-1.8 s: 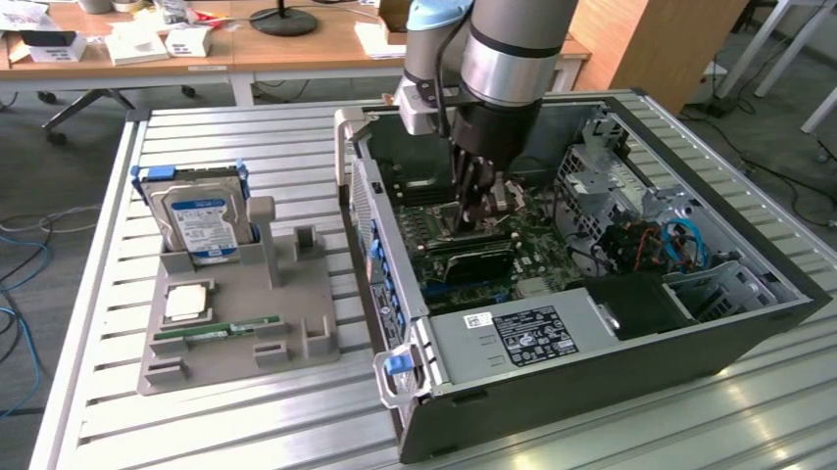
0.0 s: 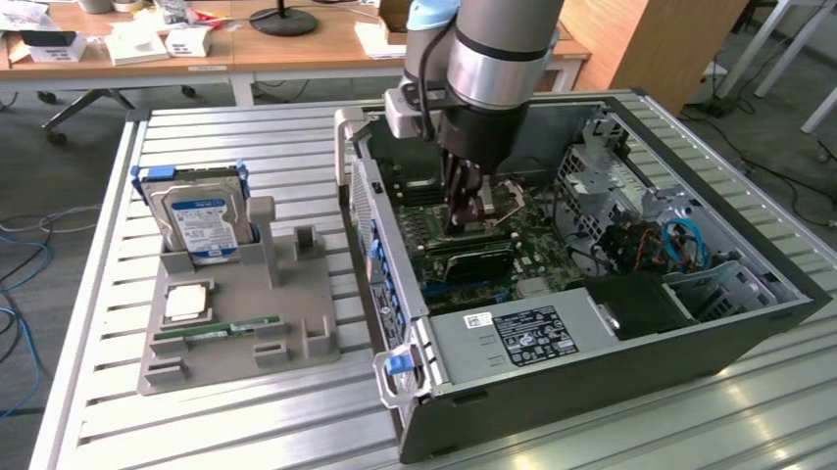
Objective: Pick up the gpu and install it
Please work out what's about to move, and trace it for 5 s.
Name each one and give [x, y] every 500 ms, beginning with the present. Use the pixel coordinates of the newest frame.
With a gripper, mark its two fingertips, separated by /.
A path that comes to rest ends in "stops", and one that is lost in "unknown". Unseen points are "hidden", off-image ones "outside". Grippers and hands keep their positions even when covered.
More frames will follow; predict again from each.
gripper: [452, 234]/[452, 234] [447, 235]/[447, 235] [444, 236]/[444, 236] [440, 237]/[440, 237] [438, 237]/[438, 237] [434, 238]/[434, 238] [429, 240]/[430, 240] [426, 241]/[426, 242] [422, 243]/[422, 243] [417, 245]/[418, 245] [415, 246]/[415, 246]

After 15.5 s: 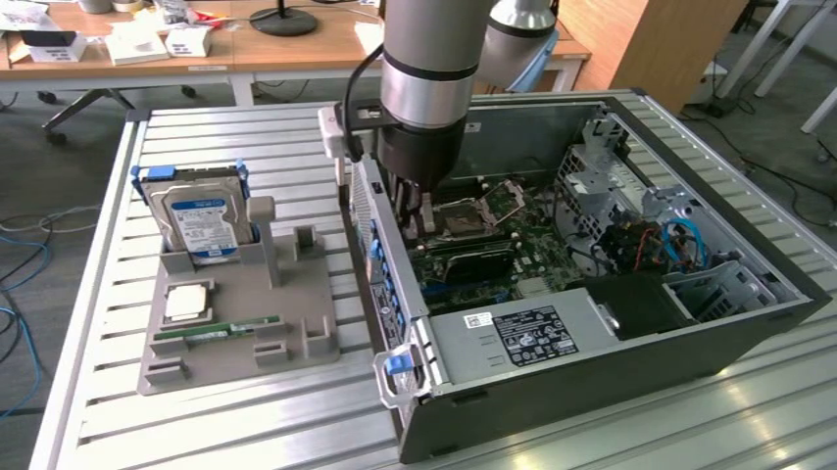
gripper: [403, 249]/[403, 249] [403, 250]/[403, 250] [406, 249]/[406, 250] [410, 249]/[410, 249] [417, 248]/[417, 248] [427, 246]/[427, 246] [438, 244]/[438, 245] [447, 243]/[448, 243] [456, 241]/[457, 242] [464, 240]/[464, 241] [464, 240]/[464, 241]

